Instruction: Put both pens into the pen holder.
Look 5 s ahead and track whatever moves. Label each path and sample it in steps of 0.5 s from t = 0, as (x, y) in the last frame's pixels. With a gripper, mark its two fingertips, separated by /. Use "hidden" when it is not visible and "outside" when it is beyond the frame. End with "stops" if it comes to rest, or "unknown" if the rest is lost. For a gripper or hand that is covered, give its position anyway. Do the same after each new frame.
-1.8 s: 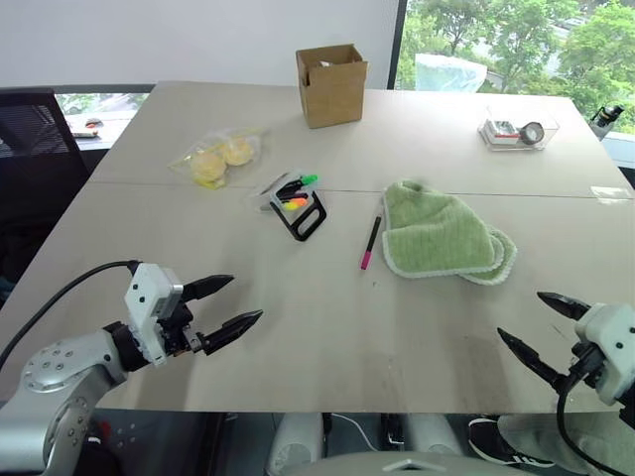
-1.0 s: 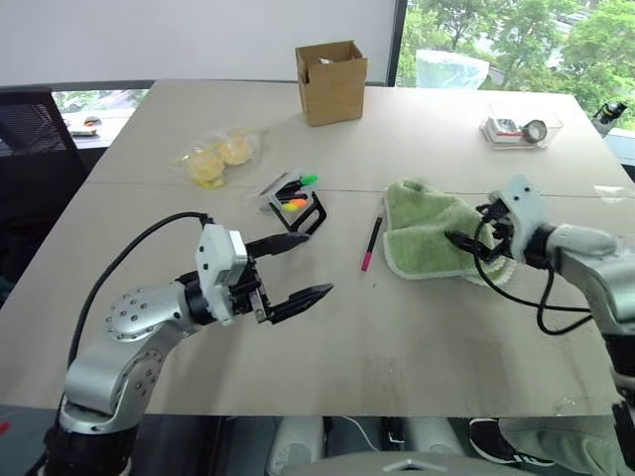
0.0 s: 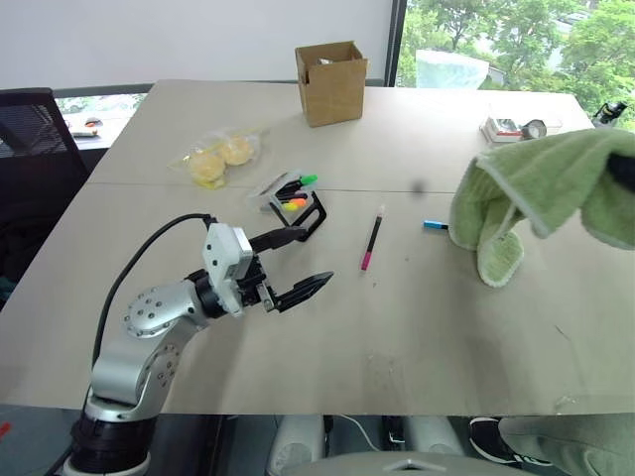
green towel: (541, 193) (587, 203) (560, 224) (533, 245) (520, 257) (547, 260) (575, 263) stops
blue and black pen: (463, 229) (463, 229) (463, 229) (463, 229) (463, 229) (463, 229) (463, 229) (463, 229) (463, 229) (465, 222) (432, 220)
left gripper: (308, 230)/(333, 273) (309, 222)/(333, 266) (310, 220)/(335, 265) (312, 219)/(337, 264) (308, 224)/(336, 269) (308, 225)/(335, 270) (312, 222)/(338, 267) (315, 223)/(341, 268) (318, 230)/(341, 278) (333, 220)/(357, 258) (386, 200)/(401, 214)
right gripper: (607, 156)/(605, 162) outside outside (524, 189)/(497, 228) (533, 201)/(508, 238) (568, 227)/(554, 247) (605, 249)/(597, 259) (610, 220)/(578, 246) (502, 212)/(485, 239) (461, 211)/(455, 225) (430, 214)/(425, 221)

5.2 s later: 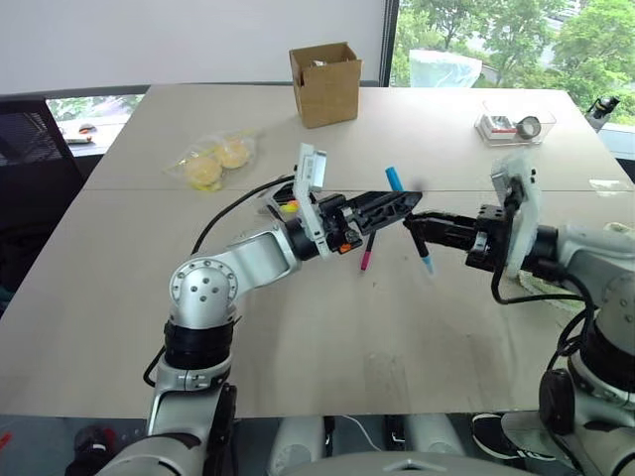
blue and black pen: (410, 221) (391, 224) (343, 205) (304, 187) hidden (283, 198) (283, 198) hidden hidden hidden (283, 198)
pink and black pen: (373, 238) (373, 238) (373, 238) (373, 238) (373, 238) (373, 238) (373, 238) (370, 234) (357, 211) (343, 189) (330, 141)
left gripper: (415, 193)/(423, 195) (404, 188)/(410, 190) (363, 175)/(369, 181) (329, 161)/(335, 171) (308, 159)/(321, 182) (321, 183)/(351, 215) (355, 223)/(385, 239) (369, 228)/(392, 235) (359, 199)/(373, 205) (348, 171)/(353, 175) (337, 130)/(342, 137)
right gripper: (408, 215)/(403, 222) (385, 216)/(382, 225) (417, 209)/(396, 237) (432, 207)/(406, 243) (431, 203)/(402, 244) (407, 224)/(374, 249) (455, 235)/(425, 274) (490, 242)/(452, 286) (485, 235)/(447, 280) (480, 228)/(443, 274) (453, 212)/(419, 261)

